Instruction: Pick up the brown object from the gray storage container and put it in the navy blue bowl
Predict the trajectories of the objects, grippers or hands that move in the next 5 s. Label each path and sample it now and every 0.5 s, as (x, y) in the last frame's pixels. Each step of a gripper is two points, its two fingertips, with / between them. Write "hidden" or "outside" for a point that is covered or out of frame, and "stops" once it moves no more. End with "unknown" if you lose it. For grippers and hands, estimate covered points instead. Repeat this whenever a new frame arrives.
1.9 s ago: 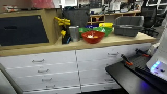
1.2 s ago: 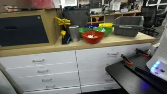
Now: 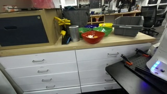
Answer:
gripper: (128, 12)/(119, 13) (123, 13)/(115, 14) (123, 15)/(115, 17) (127, 13)/(119, 16) (131, 12)/(124, 15) (133, 13)/(125, 17) (133, 13)/(125, 17) (135, 15)/(127, 18) (136, 16)/(128, 18) (133, 22)/(126, 24) (131, 25)/(124, 27)

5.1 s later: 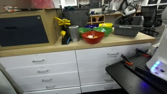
small brown object: hidden hidden hidden hidden hidden hidden hidden hidden (124, 16) (119, 14) (115, 11)
gripper: (131, 25)/(124, 27) (131, 24)/(125, 27) (129, 26)/(123, 29) (125, 28)/(123, 29) (125, 29)/(124, 29) (125, 28)/(125, 28) (125, 24)/(125, 24) (127, 19)/(126, 19) (125, 18)/(125, 18) (121, 16)/(121, 16) (117, 13)/(116, 13)

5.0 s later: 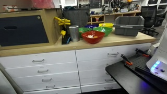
small brown object: (115, 11) (114, 11) (111, 14) (104, 19) (98, 21) (93, 24) hidden hidden hidden hidden hidden
gripper: (117, 13)/(116, 13) (116, 12)/(116, 12) (114, 15)/(113, 15) (103, 23)/(103, 23) (97, 23)/(97, 23) (93, 25)/(93, 25) (91, 26)/(90, 26) (90, 26)/(89, 26) (92, 21)/(88, 21) (98, 13)/(92, 13) (106, 7)/(99, 6)

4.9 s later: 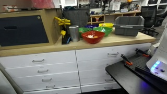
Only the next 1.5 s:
gripper: (104, 8)/(98, 8) (112, 6)/(105, 5) (117, 6)/(111, 5) (122, 5)/(116, 4)

